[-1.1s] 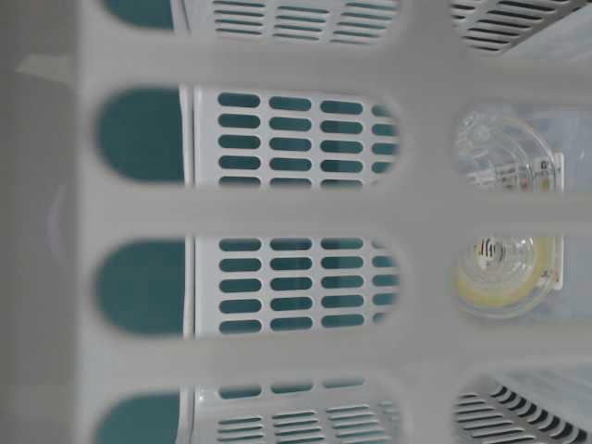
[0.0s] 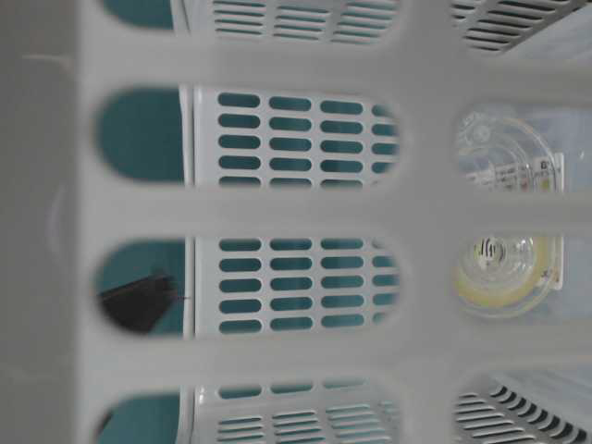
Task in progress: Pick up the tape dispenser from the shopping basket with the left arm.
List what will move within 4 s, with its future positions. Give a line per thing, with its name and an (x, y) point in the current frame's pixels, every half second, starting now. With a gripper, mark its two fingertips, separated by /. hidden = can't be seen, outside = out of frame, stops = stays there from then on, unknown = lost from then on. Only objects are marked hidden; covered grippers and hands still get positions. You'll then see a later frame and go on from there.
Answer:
clear tape dispenser with yellowish tape: (495, 215) (495, 215) (479, 207) (137, 170) hidden hidden hidden hidden hidden
black gripper: (170, 277)/(177, 296) (332, 273)/(359, 310) (437, 253)/(456, 273) (141, 200)/(155, 215) outside outside outside outside outside

